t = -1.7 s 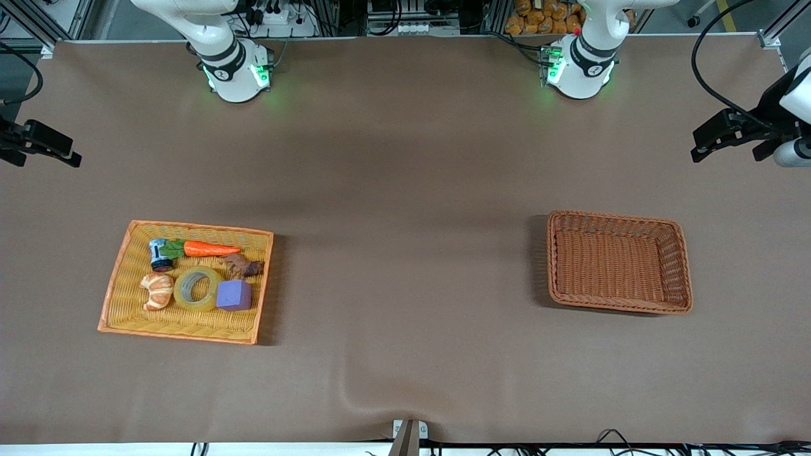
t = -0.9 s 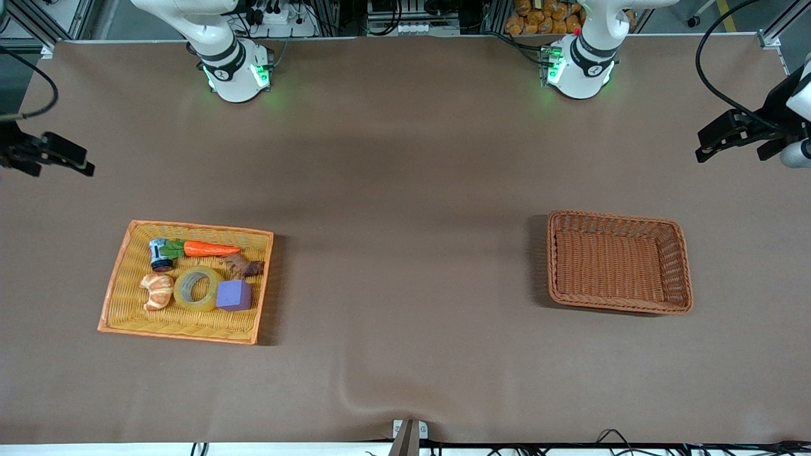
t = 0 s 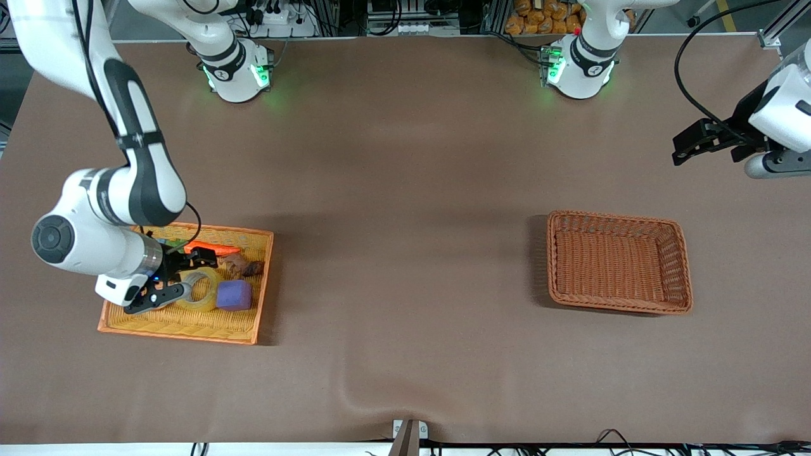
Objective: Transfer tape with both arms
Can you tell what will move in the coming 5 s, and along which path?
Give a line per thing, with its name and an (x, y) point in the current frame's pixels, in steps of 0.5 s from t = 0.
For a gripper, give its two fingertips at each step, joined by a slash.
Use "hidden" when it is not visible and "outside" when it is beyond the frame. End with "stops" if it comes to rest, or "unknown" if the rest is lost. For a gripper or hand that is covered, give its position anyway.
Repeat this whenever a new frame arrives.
yellow tape roll: (198, 288) (198, 288) (198, 288) (198, 287) (201, 284) (253, 263) (338, 255) (406, 249) (413, 249) stops
robot's left gripper: (677, 161)/(731, 157) (668, 169)/(722, 166) (670, 170)/(724, 167) (682, 171)/(735, 166) (681, 174)/(734, 170) (679, 177)/(731, 172) (677, 177)/(729, 173) (663, 184)/(715, 181) (647, 203)/(696, 201) (608, 221)/(654, 222) (507, 242)/(548, 240)
robot's right gripper: (178, 277)/(213, 264) (186, 286)/(217, 272) (193, 289)/(222, 275) (210, 280)/(220, 275) (203, 274)/(211, 269) (275, 250)/(285, 246) (388, 247)/(397, 245) (421, 243)/(429, 242) (419, 244)/(437, 243) (362, 255)/(401, 257) (227, 267)/(271, 266)

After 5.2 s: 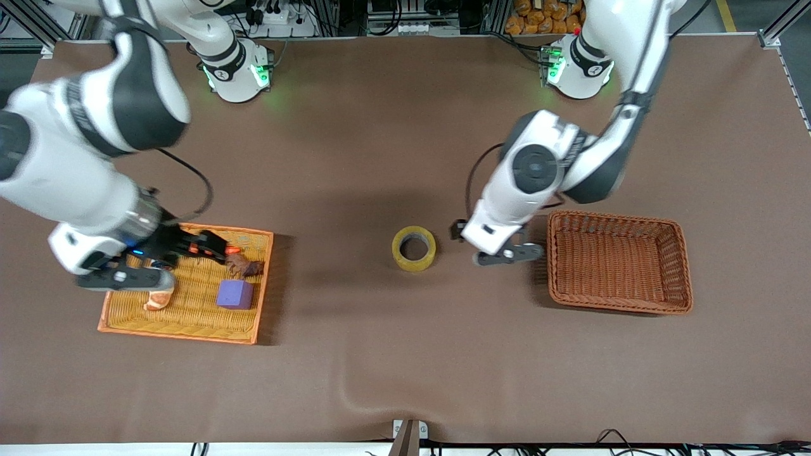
yellow tape roll: (413, 248) (413, 248) (413, 248) (413, 248) (413, 248) (420, 259) (481, 260) (559, 255) (611, 250) (623, 251) (618, 257)
robot's left gripper: (462, 239)/(500, 233) (425, 253)/(459, 246) (414, 255)/(446, 246) (417, 250)/(445, 240) (420, 249)/(441, 239) (430, 251)/(437, 247) (493, 252)/(500, 248) (582, 249)/(590, 246) (629, 242)/(637, 239) (644, 247)/(651, 246) (633, 254)/(644, 253)
robot's right gripper: (177, 261)/(223, 260) (49, 203)/(100, 199) (41, 180)/(89, 179) (41, 176)/(89, 175) (34, 171)/(84, 171) (36, 170)/(85, 169) (36, 169)/(86, 169) (31, 169)/(80, 169) (33, 171)/(82, 171) (34, 172)/(84, 172) (40, 173)/(89, 173)

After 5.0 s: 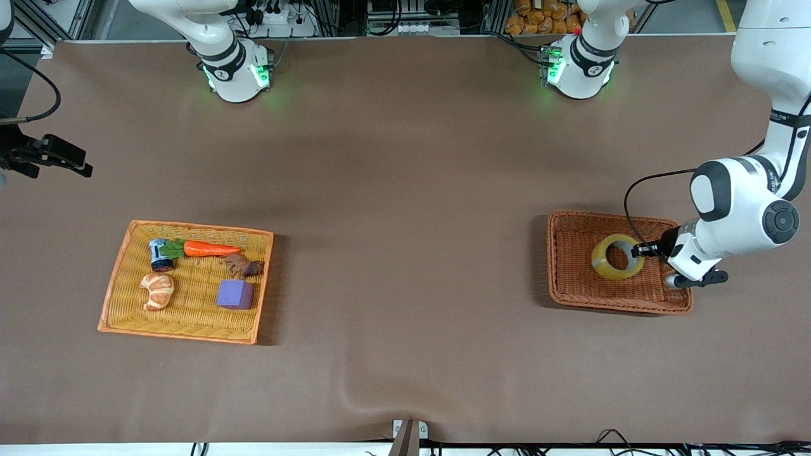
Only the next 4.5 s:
robot's left gripper: (634, 254)/(643, 253) (629, 259)/(659, 255) (651, 247)/(690, 243) (699, 220)/(751, 217) (703, 198)/(759, 195) (716, 179)/(774, 175) (727, 152)/(788, 146) (711, 136)/(771, 133) (702, 143)/(759, 141) (703, 157)/(760, 155)

